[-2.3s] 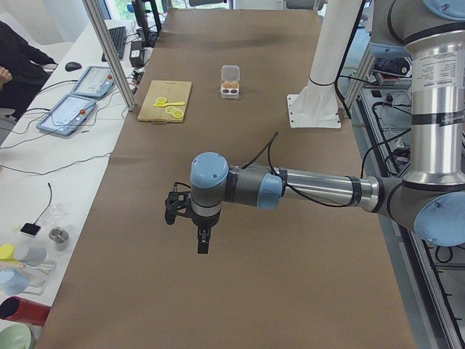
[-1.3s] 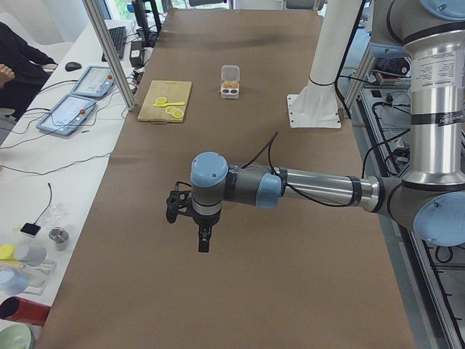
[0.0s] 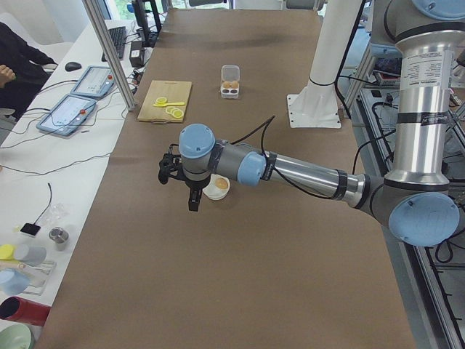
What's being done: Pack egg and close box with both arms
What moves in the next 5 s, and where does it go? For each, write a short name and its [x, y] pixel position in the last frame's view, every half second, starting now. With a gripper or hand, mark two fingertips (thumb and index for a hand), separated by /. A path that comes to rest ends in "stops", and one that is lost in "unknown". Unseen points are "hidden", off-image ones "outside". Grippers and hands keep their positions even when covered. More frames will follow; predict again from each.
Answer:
robot's left gripper: [196, 208]/[201, 184] [200, 189]/[202, 167] [207, 184]/[209, 166] [213, 184]/[215, 169] [212, 190]/[214, 176] [214, 190]/[217, 177] [215, 189]/[218, 176] [216, 190]/[219, 177] [218, 191]/[220, 178] stops

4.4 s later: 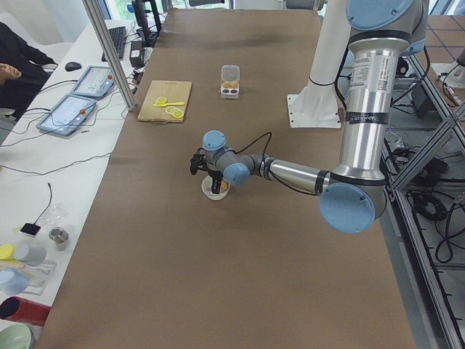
brown egg: [222, 185] [222, 186] [222, 186] [222, 186] [222, 187] [218, 174] [212, 156] [209, 137] [212, 118] [216, 98] [220, 86]
robot's left gripper: [217, 193]/[220, 181] [216, 194]/[219, 182] [217, 194]/[220, 182] [218, 194]/[221, 182] [219, 193]/[221, 183] [223, 192]/[225, 183] [221, 183]/[223, 173] [205, 137]/[206, 128] [209, 107]/[210, 99] [218, 91]/[219, 83] [219, 92]/[220, 84]

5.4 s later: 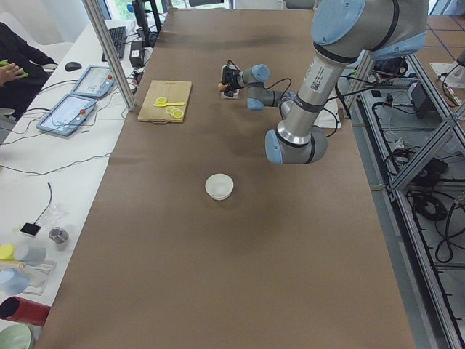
robot's left gripper: [225, 91]/[226, 83] [226, 90]/[227, 83] [226, 90]/[227, 82] [226, 92]/[228, 80] [226, 92]/[228, 77] [213, 92]/[214, 77] [204, 96]/[205, 81] [204, 105]/[204, 88] [203, 118]/[203, 101] [203, 128]/[201, 110] [202, 129]/[201, 112]
robot's right gripper: [223, 4]/outside [223, 4]/outside [222, 4]/outside [222, 4]/outside [222, 4]/outside [222, 4]/[225, 0] [220, 5]/[223, 3] [218, 21]/[220, 18] [219, 40]/[220, 39] [227, 53]/[227, 53] [229, 63]/[229, 63]

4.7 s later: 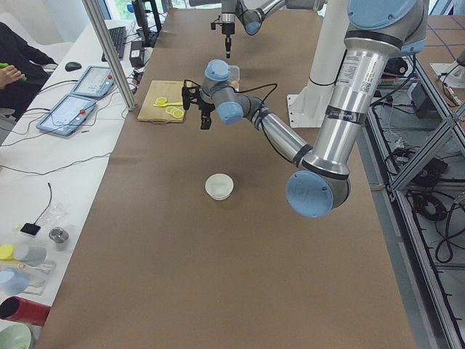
person's hand: [15, 68]/[22, 75] [14, 67]/[21, 75] [13, 67]/[20, 74] [13, 67]/[20, 74] [12, 66]/[20, 73] [11, 66]/[19, 72] [10, 66]/[17, 72] [8, 65]/[15, 70] [7, 64]/[13, 69] [7, 64]/[13, 69] [9, 66]/[16, 72]
robot's left gripper: [203, 128]/[201, 111] [202, 130]/[200, 112] [202, 131]/[200, 114] [202, 131]/[200, 113] [197, 129]/[196, 111] [187, 151]/[189, 132] [175, 186]/[180, 165] [176, 231]/[183, 204] [182, 252]/[188, 225] [184, 260]/[188, 234] [185, 260]/[189, 234]
robot's right gripper: [228, 58]/[228, 58] [229, 66]/[229, 66] [230, 74]/[230, 74] [228, 79]/[228, 79] [218, 68]/[218, 68] [209, 46]/[209, 46] [211, 28]/[213, 24] [220, 19]/[220, 13] [225, 17]/[226, 12] [225, 11]/[227, 6] [226, 9]/[229, 4]

